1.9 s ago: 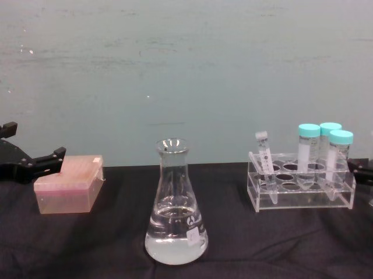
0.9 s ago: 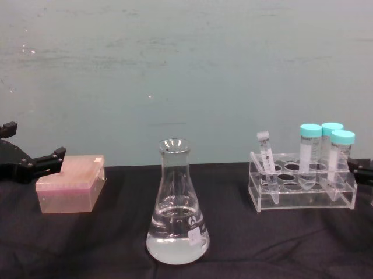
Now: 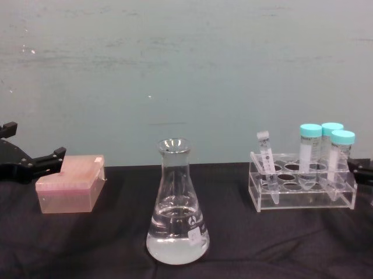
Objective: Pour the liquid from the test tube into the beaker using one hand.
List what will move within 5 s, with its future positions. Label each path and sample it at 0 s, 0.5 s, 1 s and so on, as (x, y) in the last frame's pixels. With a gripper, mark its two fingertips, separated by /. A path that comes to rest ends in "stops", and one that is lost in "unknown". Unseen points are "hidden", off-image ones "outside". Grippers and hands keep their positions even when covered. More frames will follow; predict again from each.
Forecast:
right gripper: (350, 164)/(372, 137) (350, 164)/(372, 137) (350, 164)/(372, 137) (350, 164)/(372, 137) (350, 164)/(372, 137) (330, 152)/(371, 125) (279, 130)/(316, 104) (264, 141)/(301, 117) (250, 152)/(286, 131) (241, 159)/(277, 140) (239, 159)/(275, 140)

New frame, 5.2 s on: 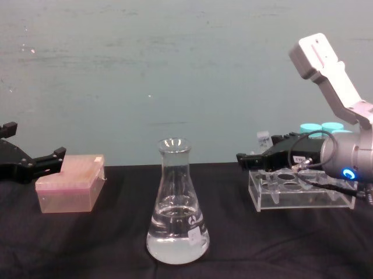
slim clear test tube: (269, 167) (269, 167) (269, 168) (270, 167) (266, 159) (255, 135) (243, 106) (230, 91) (223, 101) (219, 108) (210, 110)
right gripper: (239, 159)/(274, 140) (246, 155)/(269, 142) (251, 152)/(265, 145) (254, 151)/(265, 145) (250, 144)/(262, 138) (238, 120)/(252, 113) (225, 93)/(241, 85) (209, 83)/(226, 71) (199, 97)/(212, 82) (194, 110)/(201, 93) (184, 115)/(188, 98)

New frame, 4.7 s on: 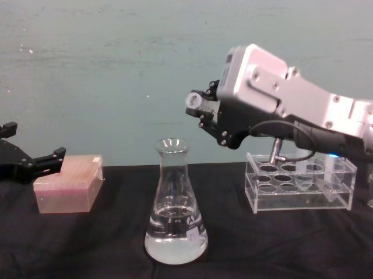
slim clear test tube: (214, 109) (208, 112) (207, 106) (207, 110) (207, 113) (206, 113) (204, 112) (202, 111) (200, 110) (211, 110) (239, 110)
right gripper: (188, 112)/(194, 94) (181, 117)/(184, 100) (181, 113)/(182, 95) (182, 118)/(182, 100) (184, 123)/(181, 106) (184, 124)/(180, 107) (183, 123)/(178, 106) (182, 123)/(176, 106) (181, 123)/(175, 106) (191, 119)/(188, 103) (221, 108)/(225, 96)

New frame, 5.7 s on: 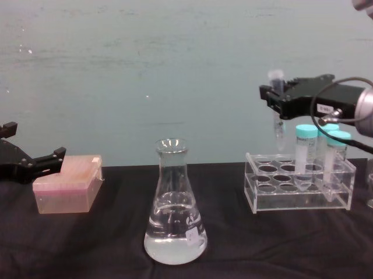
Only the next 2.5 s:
slim clear test tube: (279, 109) (279, 119) (271, 128) (268, 135) (269, 140) (270, 145)
right gripper: (262, 92)/(276, 86) (265, 101)/(279, 96) (258, 110)/(271, 105) (255, 119)/(268, 113) (255, 123)/(269, 118) (256, 128)/(269, 123)

